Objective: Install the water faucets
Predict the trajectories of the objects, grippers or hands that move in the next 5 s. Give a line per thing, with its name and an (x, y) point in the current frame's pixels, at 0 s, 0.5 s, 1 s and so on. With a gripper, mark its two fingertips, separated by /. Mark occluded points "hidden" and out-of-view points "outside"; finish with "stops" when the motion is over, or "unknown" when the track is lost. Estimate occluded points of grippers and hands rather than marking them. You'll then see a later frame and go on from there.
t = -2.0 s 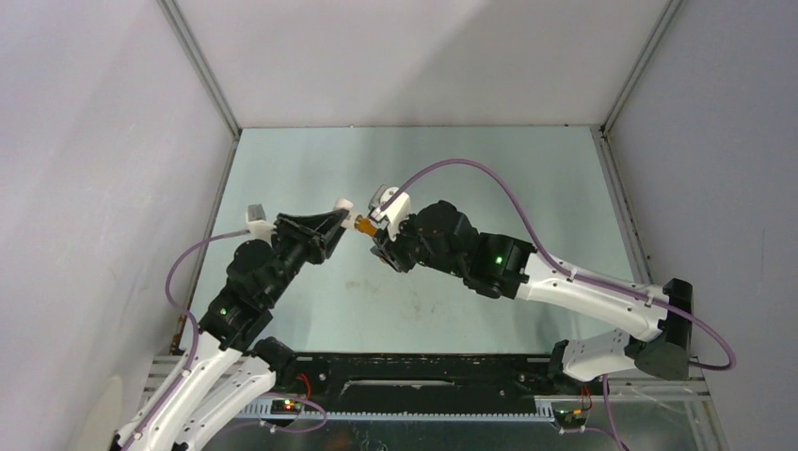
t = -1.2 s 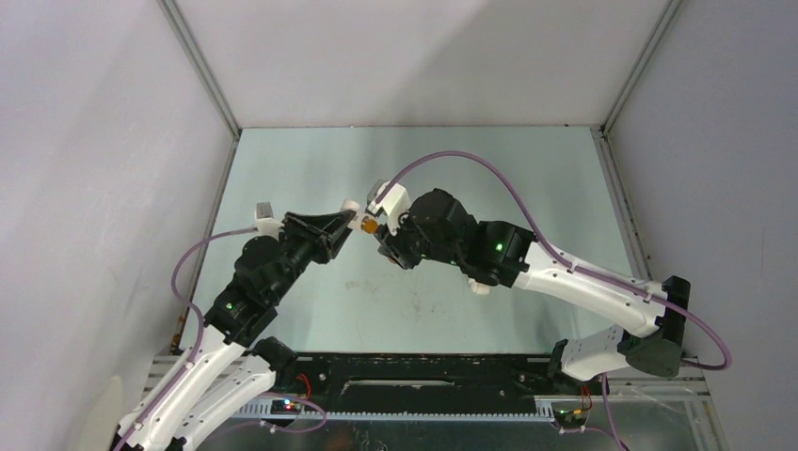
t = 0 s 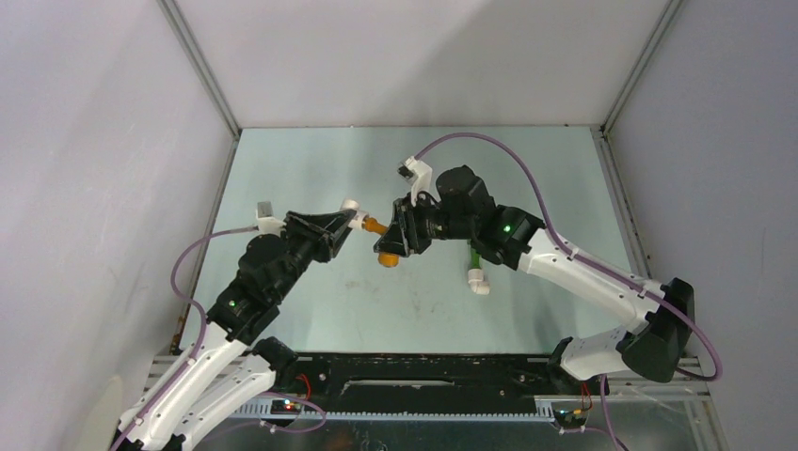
orange faucet: (387, 240) (384, 238) (381, 234) (379, 233) (377, 232) (379, 235) (381, 239) (385, 242) (389, 246) (398, 245) (419, 247)
robot's left gripper: (354, 219)/(355, 213) (353, 218)/(353, 212) (351, 216)/(351, 210) (350, 214)/(351, 208) (347, 214)/(348, 208) (346, 214)/(348, 207) (349, 217)/(351, 211) (355, 223)/(357, 217) (357, 227)/(359, 221) (375, 248)/(379, 238) (374, 258)/(380, 245)
robot's right gripper: (376, 245)/(382, 241) (372, 242)/(377, 240) (369, 237)/(373, 238) (368, 234)/(371, 237) (365, 231)/(367, 236) (366, 230)/(367, 234) (369, 238)/(370, 241) (375, 245)/(376, 248) (377, 249)/(379, 251) (381, 242)/(383, 245) (394, 246)/(398, 247)

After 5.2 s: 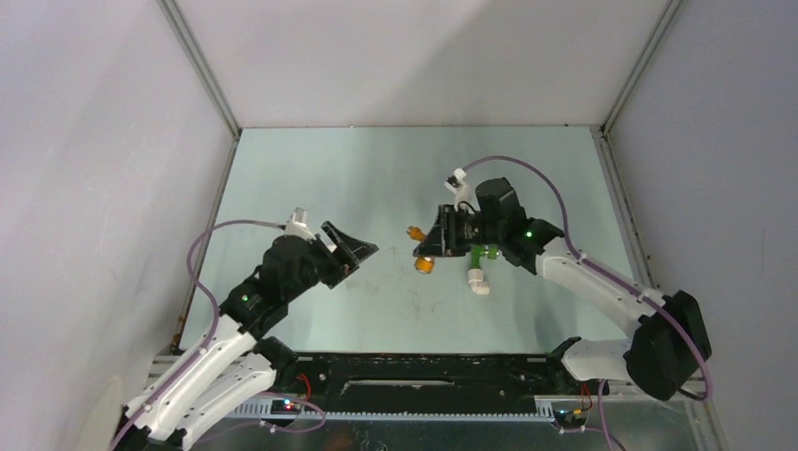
white pipe elbow fitting: hidden hidden hidden hidden (397, 240) (401, 249) (407, 264) (411, 274) (415, 276) (420, 279) (437, 285)
orange faucet: (426, 248) (452, 251) (474, 254) (488, 258) (472, 264) (470, 264) (468, 267) (463, 272) (468, 271) (474, 273) (479, 285)
robot's left gripper: (357, 263)/(375, 246) (303, 259)/(333, 242) (323, 255)/(352, 242) (355, 261)/(385, 254) (366, 239)/(390, 231) (401, 244)/(413, 241) (404, 261)/(404, 261) (388, 264)/(388, 264) (386, 268)/(414, 262) (428, 293)/(449, 290) (412, 271)/(435, 269)
robot's right gripper: (416, 251)/(422, 250) (494, 251)/(501, 253) (489, 258)/(494, 259) (481, 260)/(487, 261) (463, 265)/(468, 265) (462, 264)/(467, 265) (459, 269)/(463, 269) (452, 274)/(457, 274) (454, 276)/(459, 276) (470, 273)/(475, 275) (470, 287)/(475, 288)

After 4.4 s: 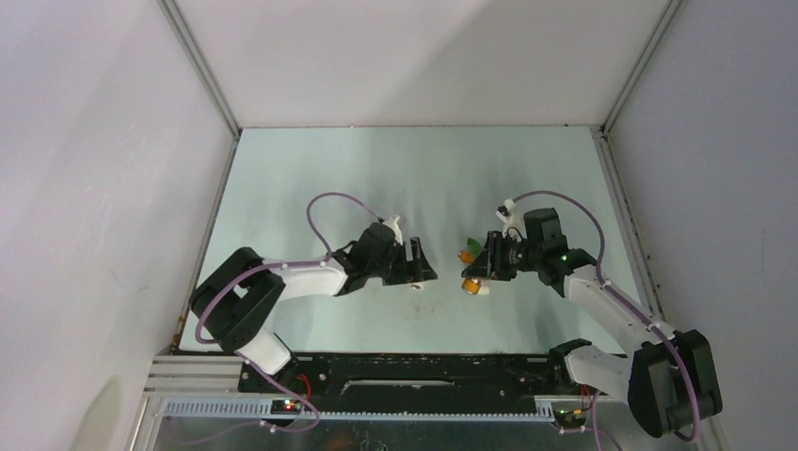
white pipe elbow fitting: (416, 278) (433, 284) (439, 285) (440, 284) (443, 282) (448, 275) (440, 265) (412, 251) (375, 236) (347, 224) (348, 224)
orange faucet: (473, 270) (477, 282) (474, 293) (468, 303) (463, 307) (463, 302) (465, 295) (458, 280) (419, 267) (389, 254) (386, 251)
robot's left gripper: (413, 278)/(436, 275) (430, 281)/(454, 278) (419, 282)/(432, 280) (433, 285)/(442, 283) (438, 279)/(449, 277) (446, 278)/(455, 276) (445, 275)/(449, 273) (413, 247)/(419, 247) (365, 233)/(367, 229) (352, 228)/(349, 223) (354, 229)/(352, 223)
robot's right gripper: (464, 273)/(470, 274) (474, 279)/(479, 281) (464, 316)/(469, 317) (455, 311)/(460, 312) (453, 308)/(458, 310) (454, 303)/(458, 304) (457, 302)/(462, 303) (457, 285)/(461, 282) (417, 271)/(421, 264) (382, 259)/(387, 251) (376, 257)/(381, 248)

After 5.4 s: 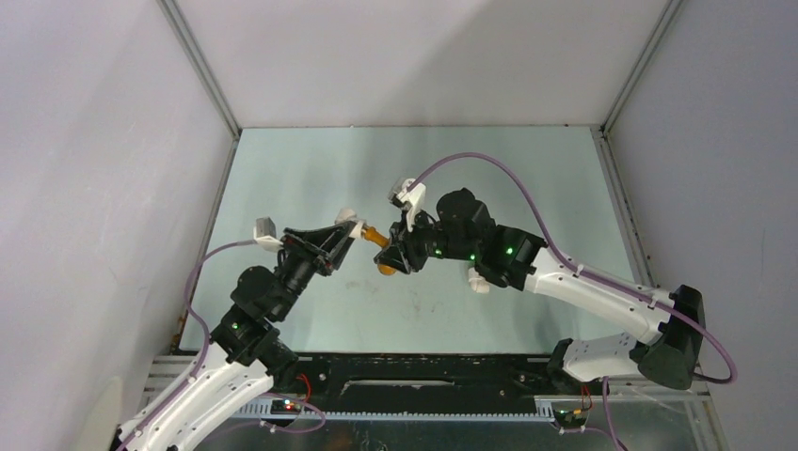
white pipe elbow fitting: (349, 223) (354, 220) (358, 216) (358, 211) (356, 205) (360, 207) (366, 213) (373, 220) (384, 225) (394, 230) (396, 227)
orange faucet: (384, 249) (389, 248) (394, 247) (394, 242) (392, 236) (397, 238) (405, 243) (413, 249) (420, 256) (429, 260) (428, 260)
robot's left gripper: (356, 229)/(355, 223) (361, 226)/(361, 221) (366, 224)/(366, 219) (364, 217)/(364, 213) (361, 210)/(362, 207) (368, 212)/(369, 210) (371, 219)/(373, 219) (380, 226)/(381, 225) (390, 235)/(391, 233) (399, 239)/(400, 236) (402, 236)/(403, 234)
robot's right gripper: (376, 256)/(381, 249) (380, 255)/(384, 250) (384, 254)/(388, 250) (381, 246)/(383, 245) (380, 239)/(380, 239) (388, 234)/(386, 237) (394, 240)/(393, 243) (402, 253)/(402, 252) (411, 266)/(414, 260) (420, 268)/(424, 260) (418, 269)/(423, 263)

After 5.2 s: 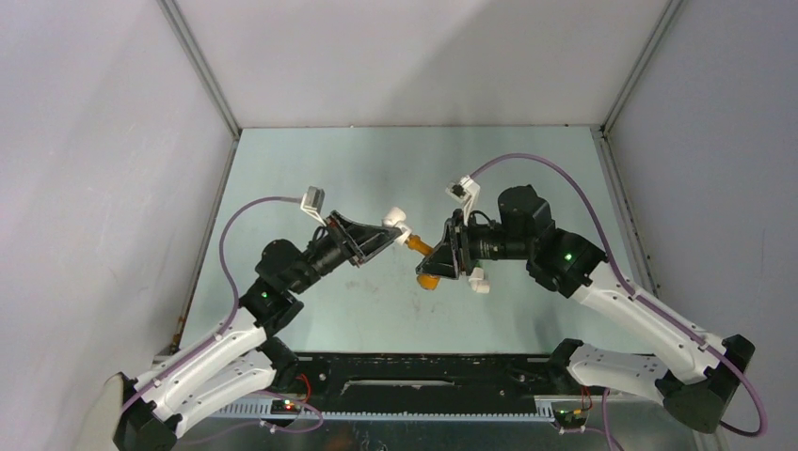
white pipe elbow fitting: (397, 225) (394, 220) (392, 221) (392, 224) (390, 223) (388, 222) (385, 227) (421, 253) (468, 227) (494, 196) (495, 196)
orange faucet: (428, 260) (425, 258) (423, 257) (422, 258) (420, 259) (418, 258) (416, 257) (421, 240) (458, 235) (496, 229) (516, 223)
robot's left gripper: (402, 234)/(403, 232) (400, 227)/(400, 226) (397, 229)/(397, 228) (396, 234)/(397, 233) (395, 235)/(396, 233) (394, 229)/(394, 229) (391, 230)/(389, 232) (409, 268)/(409, 268) (386, 267)/(393, 270) (413, 218)/(443, 220) (471, 180)/(494, 179)
robot's right gripper: (416, 267)/(420, 262) (413, 262)/(415, 258) (411, 263)/(415, 256) (413, 265)/(419, 256) (411, 266)/(416, 259) (406, 263)/(410, 259) (405, 262)/(407, 258) (409, 241)/(410, 237) (446, 239)/(449, 236) (496, 227)/(502, 227) (524, 217)/(530, 220)

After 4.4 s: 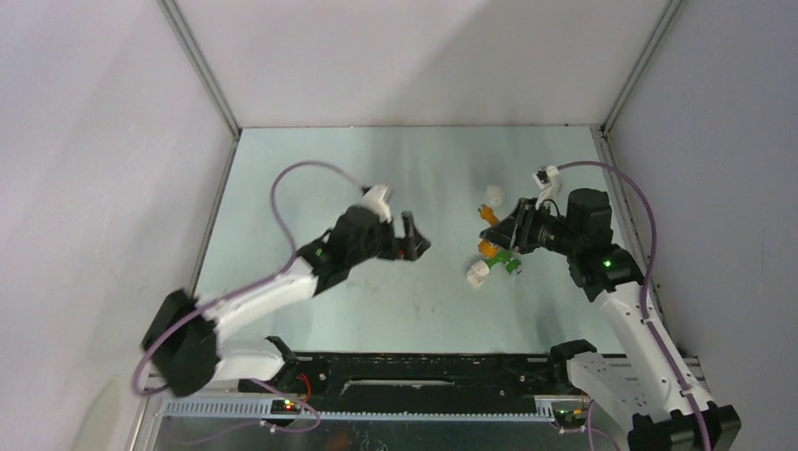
white pipe elbow fitting: (494, 196) (495, 196) (496, 196) (497, 196) (495, 199) (465, 219) (427, 259) (399, 296) stops
orange faucet: (491, 230) (511, 224) (532, 218) (536, 217) (537, 217) (526, 219) (514, 228) (509, 236) stops
robot's left gripper: (397, 239)/(427, 242) (462, 180)/(487, 181) (480, 187)/(506, 184) (486, 191)/(508, 185) (501, 183)/(504, 182) (470, 208)/(476, 208) (424, 275)/(430, 277) (393, 275)/(416, 286) (377, 275)/(407, 278) (384, 295)/(412, 292) (394, 287)/(409, 288)
robot's right gripper: (483, 232)/(489, 232) (520, 217)/(526, 220) (530, 214)/(535, 217) (530, 214)/(535, 217) (532, 212)/(537, 215) (522, 217)/(528, 220) (504, 229)/(510, 231) (501, 236)/(507, 237) stops

